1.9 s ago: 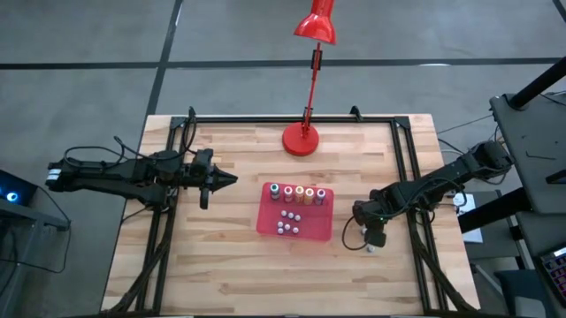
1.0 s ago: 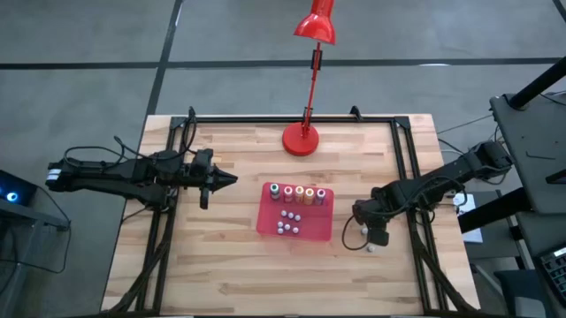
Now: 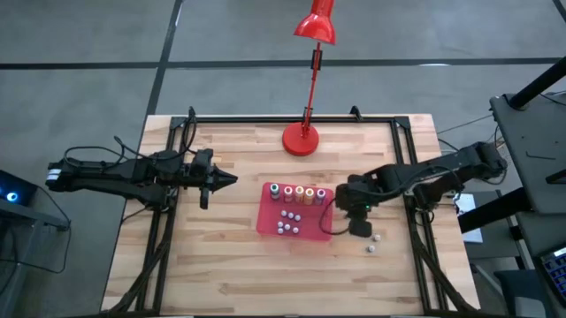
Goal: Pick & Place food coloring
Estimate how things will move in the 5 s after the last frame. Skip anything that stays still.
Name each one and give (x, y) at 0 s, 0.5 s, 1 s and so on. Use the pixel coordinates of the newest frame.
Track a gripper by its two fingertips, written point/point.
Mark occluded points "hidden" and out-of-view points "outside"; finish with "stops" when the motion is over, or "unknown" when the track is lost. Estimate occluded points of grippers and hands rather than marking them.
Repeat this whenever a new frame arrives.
robot's right gripper: (347, 216)/(347, 213) (324, 215)/(323, 212) (313, 215)/(312, 212) (311, 216)/(309, 214) (306, 217)/(304, 216) (308, 218)/(305, 216) (306, 221)/(303, 219) (305, 215)/(302, 213) stops

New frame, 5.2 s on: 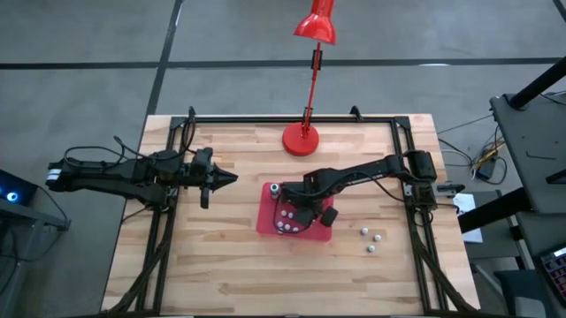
robot's right gripper: (305, 215)/(301, 212) (302, 217)/(297, 212) (310, 224)/(306, 219) (323, 234)/(320, 228) (339, 234)/(337, 230) (356, 229)/(356, 225) (361, 232)/(360, 223) stops

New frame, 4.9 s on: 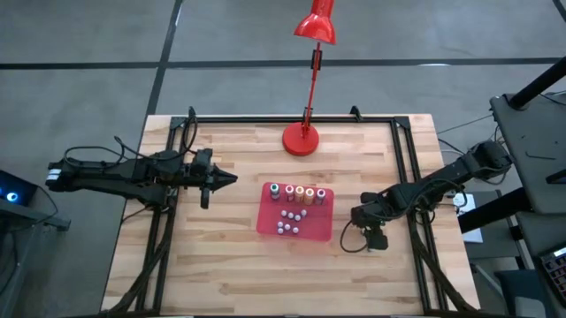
robot's right gripper: (363, 235)/(362, 224) (364, 235)/(363, 223) (365, 234)/(364, 226) (364, 232)/(364, 229) (359, 232)/(359, 229) (347, 229)/(346, 226) (340, 226)/(339, 224) (332, 220)/(330, 218) (321, 214)/(319, 213) (318, 217)/(315, 216) (316, 222)/(313, 222)

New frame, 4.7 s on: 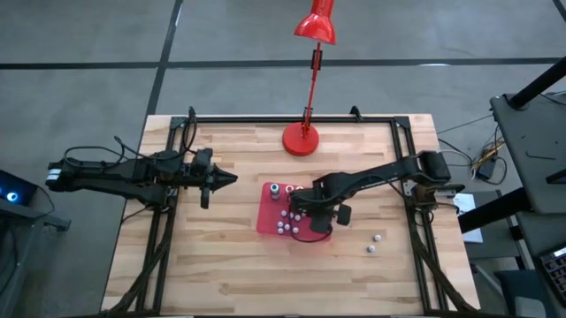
robot's right gripper: (317, 219)/(314, 218) (316, 222)/(313, 221) (315, 219)/(312, 218) (315, 217)/(313, 216) (318, 218)/(312, 216) (317, 218)/(311, 216) (312, 218)/(306, 214) (309, 217)/(304, 213) (310, 218)/(306, 213) (315, 226)/(312, 219) (337, 233)/(335, 226)

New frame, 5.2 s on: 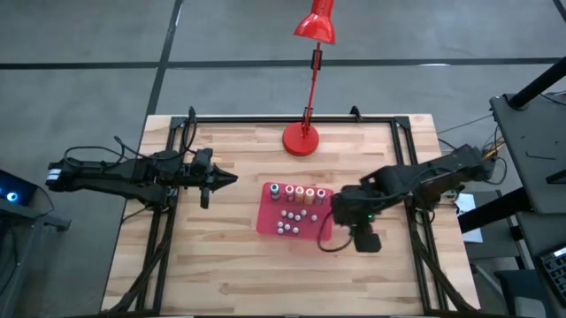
robot's right gripper: (349, 235)/(347, 228) (372, 234)/(370, 227) (375, 237)/(372, 231) (384, 245)/(378, 235) (386, 253)/(379, 242) (386, 247)/(379, 236) (382, 246)/(375, 235) (380, 243)/(374, 232) (379, 244)/(373, 232) (378, 241)/(374, 235) (378, 241)/(376, 237)

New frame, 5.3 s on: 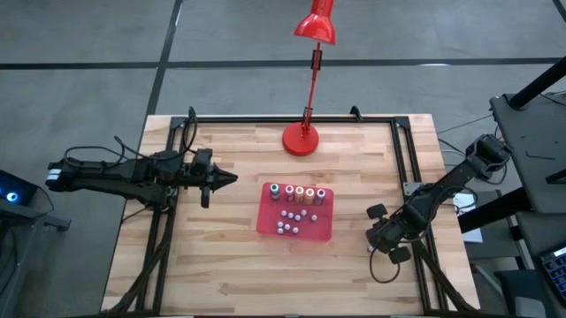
robot's right gripper: (378, 242)/(376, 239) (379, 236)/(378, 233) (361, 223)/(360, 220) (341, 213)/(340, 210) (331, 219)/(329, 216) (319, 223)/(317, 220) (315, 226)/(312, 224) (310, 228)/(308, 226) (307, 229)/(305, 227) (308, 229)/(304, 225) (305, 229)/(299, 224)

